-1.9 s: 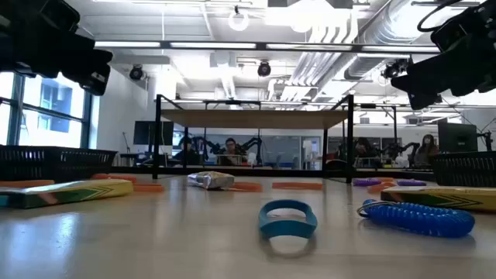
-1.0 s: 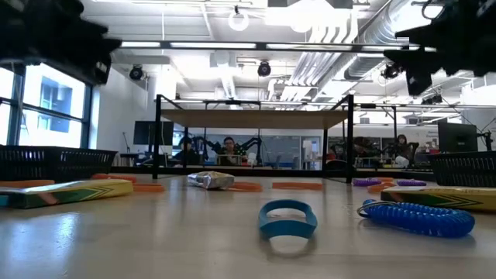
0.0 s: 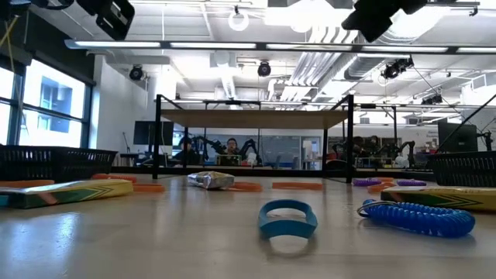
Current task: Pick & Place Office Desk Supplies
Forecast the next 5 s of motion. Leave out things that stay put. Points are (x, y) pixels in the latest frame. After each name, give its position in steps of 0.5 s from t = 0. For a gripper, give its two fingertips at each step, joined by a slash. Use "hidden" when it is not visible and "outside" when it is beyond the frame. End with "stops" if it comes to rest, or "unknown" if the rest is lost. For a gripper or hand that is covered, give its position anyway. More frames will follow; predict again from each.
orange wristband: (387, 188) (387, 188) (387, 188) (387, 188) (387, 188) (387, 185) (386, 182) (386, 178) (424, 131) (464, 117) (478, 145)
robot's right gripper: (353, 12)/(341, 27) (360, 63)/(356, 77) (381, 116)/(375, 121) (385, 175)/(375, 169) (380, 187)/(371, 182) (378, 187)/(369, 183) (382, 204)/(372, 198) (374, 185)/(374, 185) (410, 105)/(410, 105) (483, 106)/(483, 106) (485, 137)/(485, 137)

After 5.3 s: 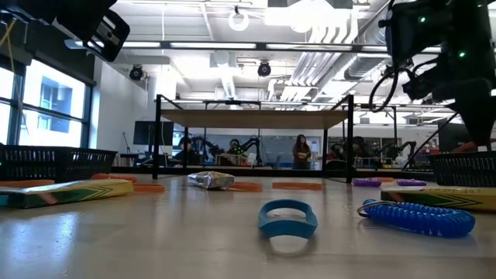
purple coil keychain: (367, 182) (367, 182) (367, 182) (367, 182) (367, 182) (367, 182) (364, 182) (368, 155) (302, 43) (274, 42) (256, 41)
robot's left gripper: outside outside outside outside outside outside outside outside (140, 32)/(117, 29) (186, 45)/(170, 39) (224, 43)/(200, 28)
robot's right gripper: (481, 145)/(481, 145) (476, 150)/(479, 145) (417, 116)/(421, 116) (351, 142)/(358, 144) (357, 175)/(365, 172) (361, 185)/(369, 182) (369, 192)/(370, 191) (382, 152)/(382, 152) (308, 19)/(307, 20) (292, 45)/(291, 46) (275, 36)/(275, 36)

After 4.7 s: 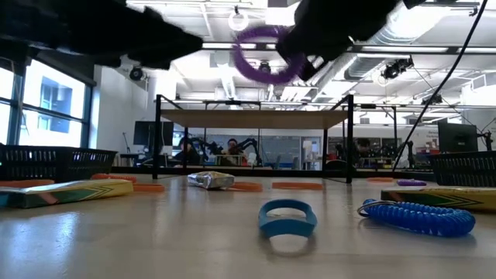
purple coil keychain: (268, 54) (248, 32) (236, 44) (237, 43) (228, 48) (196, 71) (112, 78) (77, 102) (69, 111) (60, 120) (52, 129)
robot's left gripper: (202, 42)/(183, 33) (228, 45)/(204, 30) (237, 39)/(217, 24) (234, 41)/(220, 32) (221, 43)/(220, 42) (190, 63)/(190, 62) (113, 73)/(112, 72) (79, 98)/(79, 98) (66, 115)/(68, 116) (60, 125)/(61, 126) (54, 123)/(55, 125)
robot's right gripper: (283, 46)/(283, 46) (263, 24)/(263, 24) (250, 38)/(250, 39) (251, 38)/(251, 39) (246, 49)/(243, 59) (289, 26)/(258, 56) (288, 24)/(256, 54) (285, 24)/(254, 56) (299, 17)/(260, 54) stops

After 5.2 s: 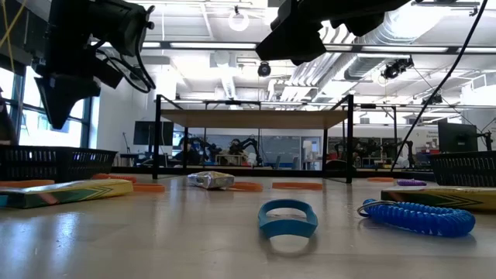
orange wristband: (22, 185) (22, 185) (22, 185) (22, 185) (22, 185) (22, 185) (22, 185) (26, 186) (84, 149) (219, 56) (218, 68)
robot's left gripper: (53, 121)/(57, 127) (72, 103)/(77, 104) (47, 118)/(59, 117) (24, 148)/(32, 156) (26, 165)/(36, 173) (28, 181)/(39, 190) (29, 183)/(39, 190) (43, 186)/(44, 186) (102, 134)/(102, 134) (231, 32)/(231, 32) (236, 52)/(236, 52)
robot's right gripper: (299, 17)/(260, 54) (297, 18)/(259, 54) (304, 10)/(264, 53) (304, 10)/(264, 53) (306, 14)/(265, 56) (306, 13)/(265, 55) (306, 13)/(265, 55) (306, 13)/(265, 55) (298, 2)/(260, 48) (266, 13)/(244, 47) (249, 51)/(244, 67)

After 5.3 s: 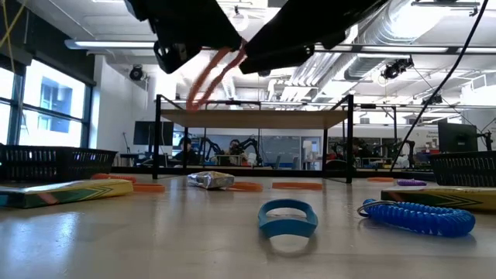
orange wristband: (217, 75) (224, 69) (232, 64) (243, 68) (281, 81) (371, 91) (433, 95) (470, 115) (483, 133) hidden hidden
robot's left gripper: (236, 45)/(236, 45) (248, 32)/(248, 32) (248, 32)/(248, 32) (248, 38)/(248, 35) (250, 34)/(249, 9) (236, 32)/(232, 4) (230, 24)/outside (220, 15)/outside (226, 18)/outside (224, 17)/outside (230, 23)/outside
robot's right gripper: (245, 54)/(241, 69) (234, 58)/(225, 76) (228, 65)/(227, 67) (231, 69)/(231, 70) (264, 106)/(264, 106) (366, 95)/(366, 95) (448, 101)/(448, 101) (471, 108)/(471, 108) (481, 134)/(482, 134) (464, 135)/(475, 131) (408, 110)/(414, 110)

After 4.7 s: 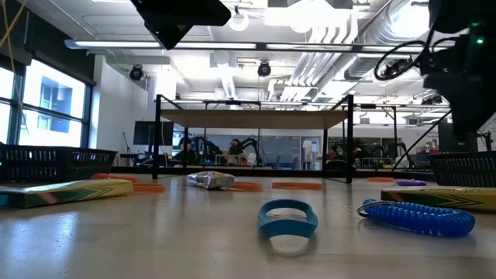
yellow and green pencil box: (448, 198) (448, 198) (448, 198) (448, 198) (448, 198) (448, 198) (448, 198) (448, 198) (448, 198) (445, 193) (436, 166)
robot's left gripper: (224, 17)/outside (229, 22)/outside (217, 18)/outside (219, 21)/outside (209, 28)/outside (208, 31)/(193, 1) (201, 31)/(184, 1) (201, 31)/(184, 0) (201, 31)/(184, 1) (200, 33)/(183, 3) (203, 34)/(186, 6)
robot's right gripper: (454, 133)/(466, 129) (372, 82)/(373, 91) (371, 97)/(369, 114) (369, 152)/(364, 163) (335, 137)/(327, 154) (386, 148)/(392, 157) (429, 143)/(418, 159) (425, 164)/(421, 171) (435, 213)/(422, 206) (434, 228)/(426, 219) (414, 175)/(406, 177)

